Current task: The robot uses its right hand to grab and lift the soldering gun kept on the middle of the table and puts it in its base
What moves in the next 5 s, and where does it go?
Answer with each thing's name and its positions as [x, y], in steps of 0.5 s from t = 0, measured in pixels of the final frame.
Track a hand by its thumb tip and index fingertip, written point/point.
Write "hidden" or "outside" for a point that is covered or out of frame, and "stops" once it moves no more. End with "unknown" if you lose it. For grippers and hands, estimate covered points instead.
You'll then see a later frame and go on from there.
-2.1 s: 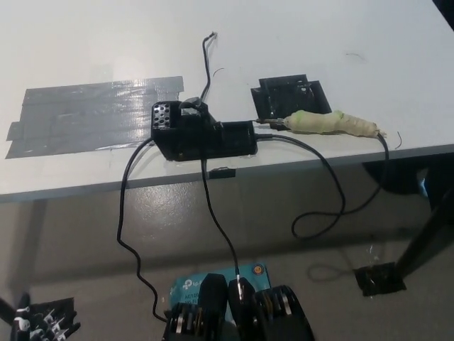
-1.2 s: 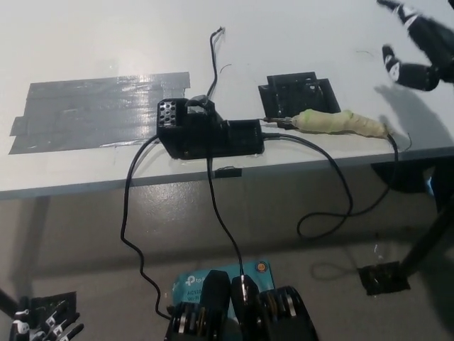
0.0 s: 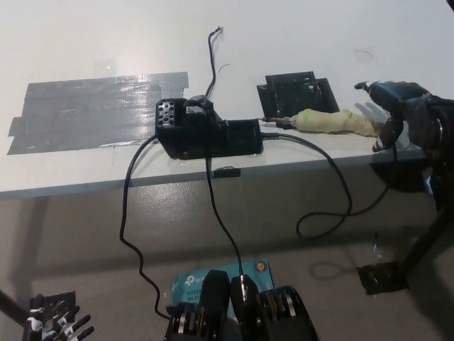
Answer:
soldering iron with tape-wrapped handle: [333, 122] [333, 122] [333, 122] [333, 122] [331, 123] [329, 127] [332, 127] stops
left robot hand: [39, 296]/[77, 308] [43, 309]/[84, 310] [50, 318]/[93, 312] [62, 313]/[99, 317] [68, 315]/[103, 316] [75, 302]/[107, 313] [85, 302]/[116, 314] [88, 302]/[119, 314] [90, 302]/[120, 314] [92, 300]/[122, 313] [96, 297]/[126, 310]
right robot hand: [375, 149]/[355, 87] [353, 137]/[339, 81] [346, 124]/[334, 68] [339, 151]/[332, 97] [336, 150]/[331, 96] [335, 151]/[336, 117] [339, 152]/[340, 117] [343, 146]/[342, 115] [346, 146]/[343, 117] [349, 145]/[345, 120] [352, 144]/[344, 121]

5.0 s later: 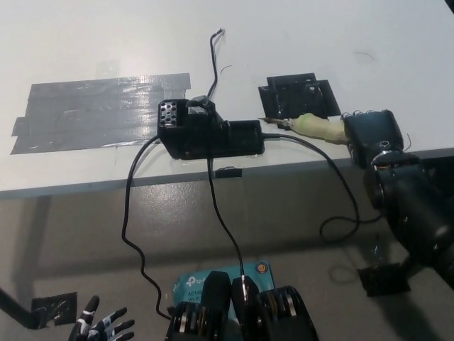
soldering iron with tape-wrapped handle: [331, 130] [331, 131] [338, 132] [341, 125] [334, 115] [315, 92] [299, 77] [289, 70] [285, 75] [287, 83] [275, 85]
left robot hand: [96, 297]/[126, 310] [101, 293]/[131, 305] [100, 296]/[129, 309] [99, 306]/[128, 319] [99, 307]/[127, 321] [99, 308]/[127, 322] [101, 309]/[128, 323] [102, 309]/[130, 323] stops
right robot hand: [353, 144]/[344, 121] [353, 143]/[344, 121] [361, 145]/[353, 122] [362, 142]/[358, 117] [360, 131]/[354, 101] [344, 106]/[334, 73] [330, 90]/[318, 55] [320, 82]/[308, 47] [317, 85]/[302, 51] [318, 95]/[303, 62] [305, 96]/[290, 62]

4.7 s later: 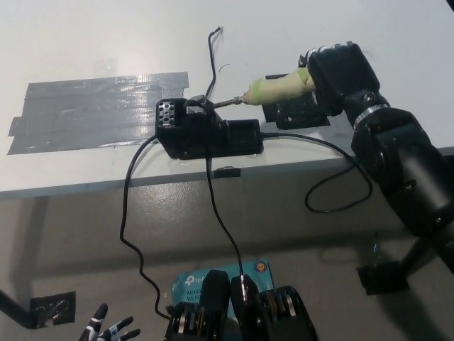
soldering iron with tape-wrapped handle: [285, 86] [269, 84] [265, 90] [260, 92] [253, 85] [251, 90] [244, 86] [238, 82] [235, 84] [236, 83] [239, 82]
left robot hand: [105, 305]/[132, 318] [104, 310]/[132, 323] [107, 307]/[133, 320] [110, 302]/[137, 315] [116, 296]/[142, 309] [121, 293]/[147, 306] [126, 290]/[150, 302] [130, 288]/[153, 301] [133, 289]/[156, 303] [134, 290]/[157, 303] [131, 292]/[155, 305]
right robot hand: [316, 97]/[301, 65] [299, 94]/[283, 60] [294, 99]/[279, 69] [289, 99]/[275, 72] [278, 90]/[264, 63] [274, 98]/[261, 69] [268, 93]/[253, 64] [261, 89]/[242, 60] [256, 93]/[235, 63] [243, 99]/[200, 58] [240, 99]/[196, 53]

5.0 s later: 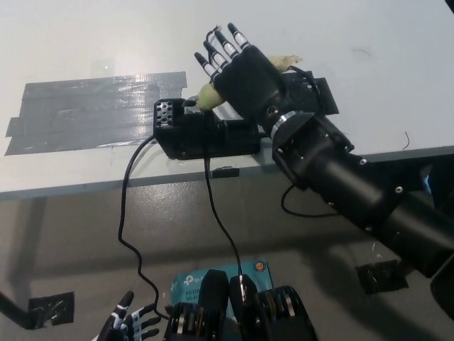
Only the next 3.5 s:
left robot hand: [131, 292]/[155, 305] [131, 294]/[154, 309] [130, 299]/[152, 315] [121, 303]/[144, 319] [104, 307]/[129, 323] [81, 313]/[108, 329] [71, 316]/[99, 331] [67, 309]/[96, 322]
right robot hand: [240, 99]/[196, 53] [272, 96]/[238, 40] outside outside outside outside outside outside

